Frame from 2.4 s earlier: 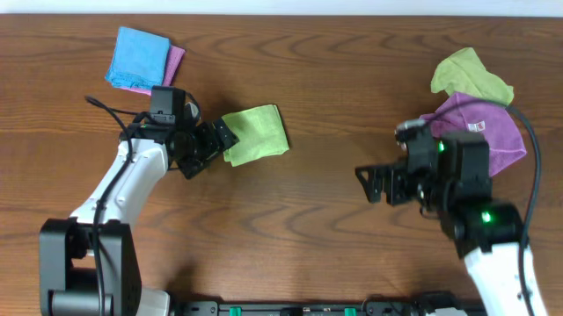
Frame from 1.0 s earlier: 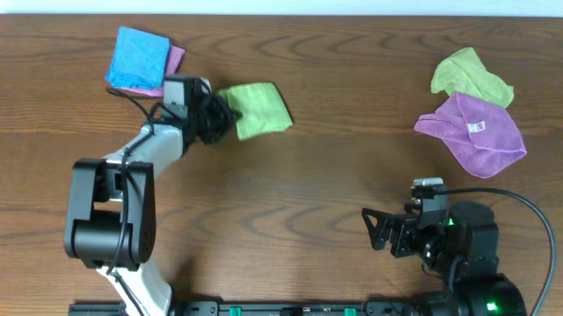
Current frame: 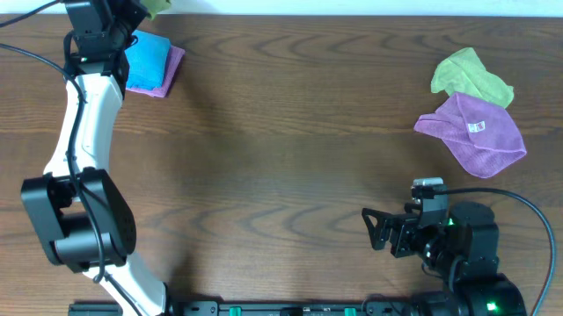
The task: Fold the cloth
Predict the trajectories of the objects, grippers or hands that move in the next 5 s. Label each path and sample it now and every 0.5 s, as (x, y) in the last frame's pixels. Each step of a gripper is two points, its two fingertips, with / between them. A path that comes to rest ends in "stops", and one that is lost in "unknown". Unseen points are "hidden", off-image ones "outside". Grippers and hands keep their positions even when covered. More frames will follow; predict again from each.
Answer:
folded green cloth: (146, 2) (131, 11) (131, 26) (136, 43) (138, 51) (139, 55) (139, 59) stops
robot's left gripper: outside (110, 6)/(111, 5) (117, 11)/(117, 11) (134, 52)/(134, 51) (147, 72)/(147, 71) (131, 87)/(154, 61) (105, 79)/(135, 54) (99, 88)/(132, 61) (97, 89)/(135, 65) (98, 142)/(148, 129) (100, 177)/(156, 174)

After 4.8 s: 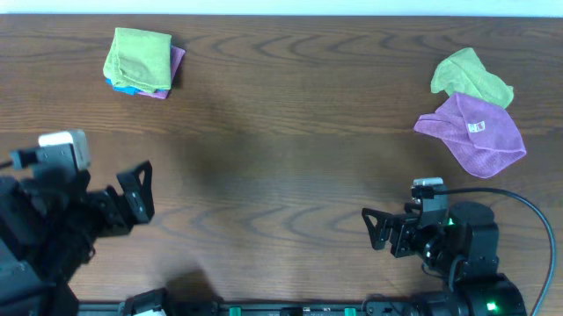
robot's left gripper: (91, 165)/(148, 160) (122, 190)/(174, 192) (142, 202)/(189, 208) (146, 207)/(192, 214) (149, 211)/(194, 218) (154, 217)/(197, 224) (145, 221)/(188, 224) stops
robot's right gripper: (364, 211)/(403, 207) (364, 211)/(403, 207) (364, 212)/(403, 207) (364, 212)/(403, 207) (364, 212)/(403, 207) (364, 212)/(403, 207) (364, 212)/(403, 207) (364, 212)/(403, 207) (378, 216)/(420, 214) (395, 223)/(441, 224) (396, 225)/(441, 226)

